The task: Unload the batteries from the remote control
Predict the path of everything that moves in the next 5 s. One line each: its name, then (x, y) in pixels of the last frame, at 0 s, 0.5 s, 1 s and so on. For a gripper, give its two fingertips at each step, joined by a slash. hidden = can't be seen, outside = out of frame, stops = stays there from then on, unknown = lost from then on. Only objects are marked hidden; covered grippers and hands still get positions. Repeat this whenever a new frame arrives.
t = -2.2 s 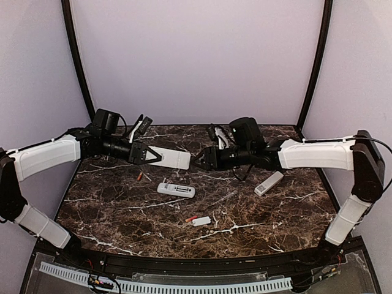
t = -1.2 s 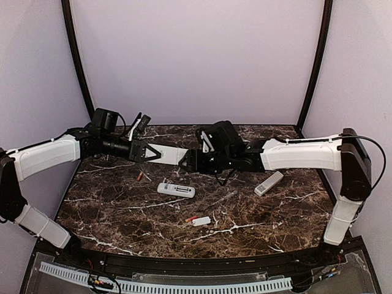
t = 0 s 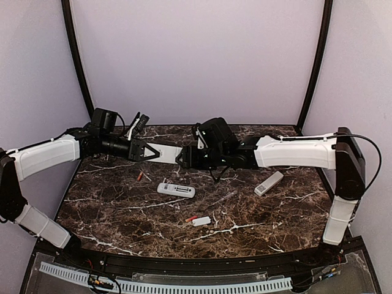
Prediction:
flat white remote control: (165, 154) (165, 154) (165, 155) (166, 158) (165, 161) (159, 151) (142, 134) (140, 134) (142, 136) (151, 166) (157, 193)
white battery cover: (181, 156) (181, 156) (181, 157) (181, 160) (181, 163) (194, 164) (234, 137) (258, 124) stops
dark battery: hidden hidden hidden hidden hidden (171, 150) (155, 132) (153, 131) (155, 134) (164, 166) (171, 195)
dark battery: hidden hidden hidden hidden hidden (175, 151) (158, 132) (156, 130) (158, 133) (167, 166) (174, 196)
robot's left gripper: (157, 155)/(159, 155) (157, 155)/(158, 155) (157, 155)/(158, 155) (156, 158)/(158, 158) (156, 161)/(158, 161) (151, 152)/(153, 151) (136, 138)/(137, 137) (133, 136)/(134, 136) (134, 137)/(135, 137) (144, 171)/(145, 170) (151, 196)/(153, 194)
robot's right gripper: (177, 160)/(192, 161) (177, 159)/(186, 160) (178, 160)/(186, 161) (179, 164)/(188, 164) (180, 168)/(188, 169) (195, 170)/(203, 171) (208, 171)/(214, 172) (214, 174)/(221, 174) (215, 160)/(229, 162) (220, 151)/(237, 153) (222, 157)/(238, 157)

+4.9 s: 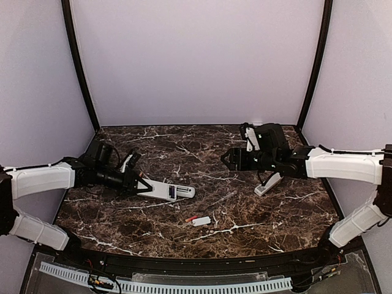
flat white remote control: (157, 190) (159, 202) (159, 206) (160, 208) stops
dark battery: (170, 192) (172, 206) (172, 209) (172, 211) (173, 212) (173, 212) (173, 212) (173, 212) (173, 212) (173, 212) (170, 216)
dark battery: (173, 192) (175, 206) (175, 210) (175, 211) (176, 212) (176, 213) (176, 213) (176, 213) (176, 213) (176, 213) (172, 218)
robot's left gripper: (150, 190)/(151, 189) (152, 202)/(154, 201) (152, 205)/(155, 204) (145, 206)/(153, 202) (138, 203)/(151, 199) (136, 175)/(148, 171) (134, 198)/(145, 193) (141, 212)/(151, 205) (144, 217)/(154, 210) (144, 216)/(155, 210) (147, 207)/(159, 201)
robot's right gripper: (222, 158)/(238, 158) (221, 157)/(236, 156) (220, 157)/(236, 156) (220, 158)/(236, 157) (220, 158)/(236, 157) (219, 172)/(234, 168) (226, 187)/(242, 188) (224, 190)/(239, 193) (221, 191)/(234, 192) (223, 189)/(233, 190) (226, 187)/(231, 187)

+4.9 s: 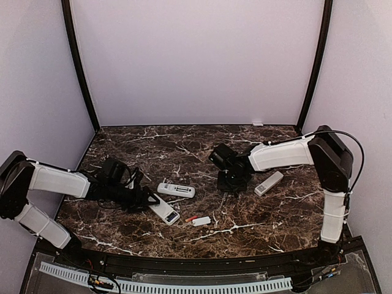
clear-handled screwdriver: (224, 198) (225, 196) (219, 175) (206, 167) (195, 160) (195, 161) (197, 163) (197, 170) (195, 182) (194, 186) (192, 186)
robot's left gripper: (148, 208)/(159, 202) (139, 181)/(151, 178) (157, 168)/(165, 165) (190, 175)/(195, 174) (196, 178)/(198, 177) (197, 178)/(198, 177) (196, 182)/(196, 182) (188, 194)/(188, 195) (186, 199)/(187, 200) stops
robot's right gripper: (226, 188)/(231, 188) (225, 184)/(227, 185) (220, 159)/(222, 160) (199, 147)/(201, 148) (196, 144)/(198, 145) (196, 144)/(198, 145) (199, 143)/(214, 150) (201, 163)/(212, 166) (195, 171)/(200, 173) (197, 175)/(200, 176) (196, 176)/(198, 177)

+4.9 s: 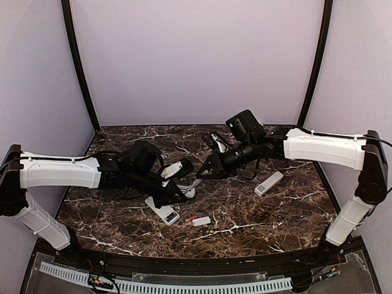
clear-handled screwdriver: (192, 187) (193, 184) (185, 192) (178, 199) (180, 200) (180, 202) (180, 203) (180, 203) (181, 203) (181, 201) (179, 199)
robot's left gripper: (185, 199)/(186, 200) (165, 185)/(178, 196) (142, 198)/(152, 194) (146, 202)/(154, 197) (145, 206)/(153, 201) (147, 207)/(154, 203) (147, 207)/(154, 203) (149, 208)/(154, 206) (152, 210)/(155, 208) stops
robot's right gripper: (197, 177)/(200, 178) (206, 171)/(208, 171) (185, 185)/(187, 184) (178, 187)/(180, 186) (181, 192)/(183, 190) (181, 193)/(183, 192) (180, 196)/(182, 194) (181, 196)/(183, 194) (185, 194)/(186, 193) (187, 193)/(189, 193) (185, 189)/(186, 189)

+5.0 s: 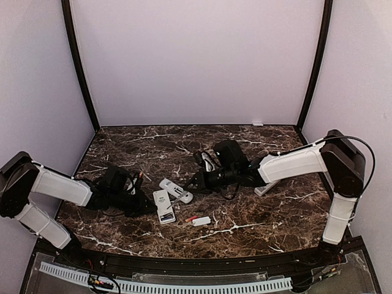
clear-handled screwdriver: (179, 198) (181, 200) (180, 202) (175, 204) (171, 206) (170, 207) (167, 208) (164, 209) (166, 208) (176, 204) (179, 206)
dark battery: (167, 216) (167, 216) (167, 216) (167, 216) (167, 216) (167, 216) (164, 217) (161, 218) (154, 223) stops
robot's left gripper: (154, 209)/(156, 208) (154, 208)/(156, 206) (154, 209)/(157, 207) (156, 210)/(158, 208) (156, 209)/(158, 208) (156, 209)/(158, 208) (156, 210)/(158, 208) (157, 209)/(158, 208) (156, 209)/(159, 208) (157, 211)/(161, 209) (158, 216)/(161, 214)
robot's right gripper: (185, 189)/(186, 189) (189, 185)/(191, 185) (183, 190)/(185, 189) (178, 193)/(180, 193) (174, 198)/(177, 197) (172, 197)/(174, 196) (176, 197)/(178, 196) (166, 200)/(168, 198) (168, 199)/(170, 197) (180, 191)/(182, 190) (180, 195)/(182, 194)

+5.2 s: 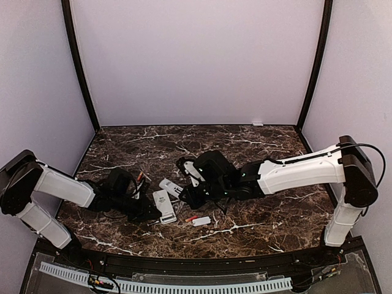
robot's right gripper: (180, 197)/(182, 196) (179, 197)/(181, 196) (179, 196)/(181, 195) (181, 195)/(183, 194) (175, 190)/(177, 190) (184, 191)/(186, 191) (185, 191)/(187, 190) (185, 193)/(187, 192) (183, 194)/(185, 193) stops

